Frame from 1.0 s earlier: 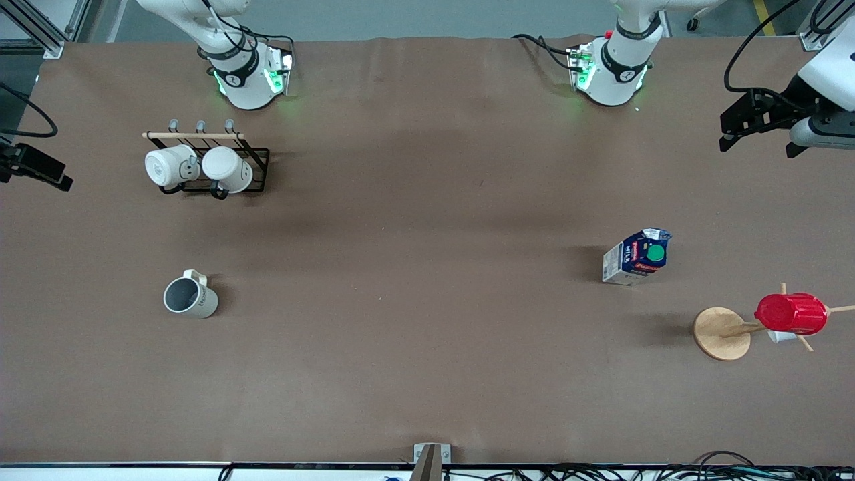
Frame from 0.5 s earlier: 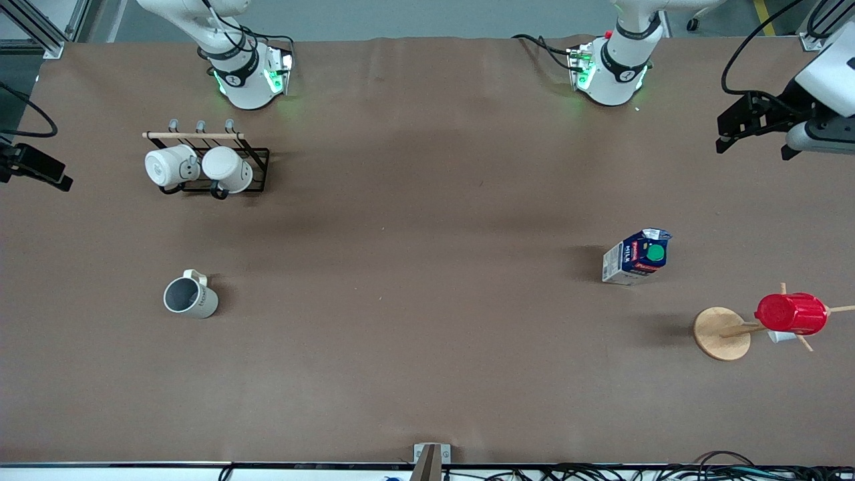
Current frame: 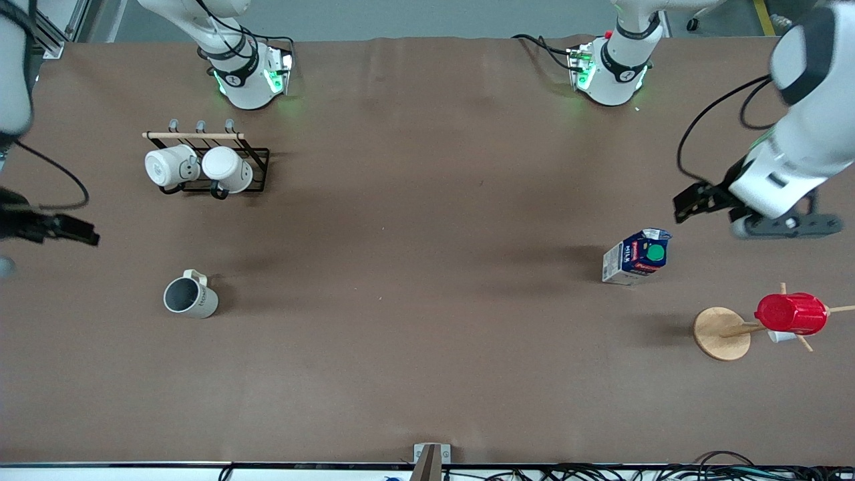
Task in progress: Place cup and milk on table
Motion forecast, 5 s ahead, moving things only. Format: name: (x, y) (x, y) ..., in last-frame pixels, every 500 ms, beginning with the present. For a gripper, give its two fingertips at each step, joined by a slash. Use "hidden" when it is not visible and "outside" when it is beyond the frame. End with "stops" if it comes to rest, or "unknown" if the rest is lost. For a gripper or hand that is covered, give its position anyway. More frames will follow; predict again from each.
grey mug: (190, 295) (190, 295) (192, 295) (200, 294) (208, 292) (247, 289) (344, 273) (403, 264) (420, 259) (427, 253) (427, 253)
blue and white milk carton: (636, 257) (636, 257) (636, 257) (636, 258) (637, 260) (637, 261) (636, 263) (641, 256) (648, 254) (655, 254) (599, 253)
robot's left gripper: (679, 219)/(729, 218) (630, 246)/(673, 247) (625, 253)/(666, 256) (628, 251)/(666, 255) (634, 251)/(655, 254) (637, 253)/(652, 254) (637, 253)/(652, 255) (642, 247)/(658, 249) (659, 241)/(677, 243) (659, 243)/(676, 244) (650, 243)/(667, 244)
robot's right gripper: (46, 239)/(95, 241) (114, 289)/(155, 289) (145, 295)/(182, 293) (164, 296)/(184, 294) (170, 293)/(172, 293) (229, 291)/(231, 292) (327, 269)/(329, 270) (395, 259)/(396, 260) (410, 251)/(412, 252) (409, 249)/(417, 251) (397, 246)/(430, 255)

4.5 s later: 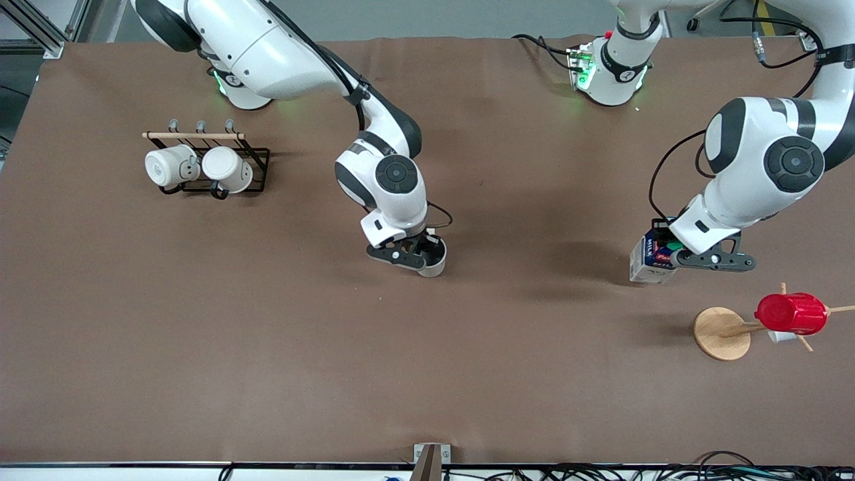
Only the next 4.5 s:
blue and white milk carton: (655, 254) (599, 253) (543, 253) (488, 252) (467, 250) stops
robot's left gripper: (659, 243)/(676, 244) (650, 243)/(667, 244) (573, 242)/(589, 242) (481, 240)/(497, 237) (454, 240)/(469, 236) (446, 235)/(464, 230) (440, 239)/(478, 230) (535, 248)/(581, 236) (652, 198)/(709, 197) (687, 141)/(745, 143)
robot's right gripper: (409, 249)/(417, 251) (397, 246)/(430, 255) (252, 240)/(295, 258) (88, 208)/(143, 221) (27, 186)/(84, 192) stops

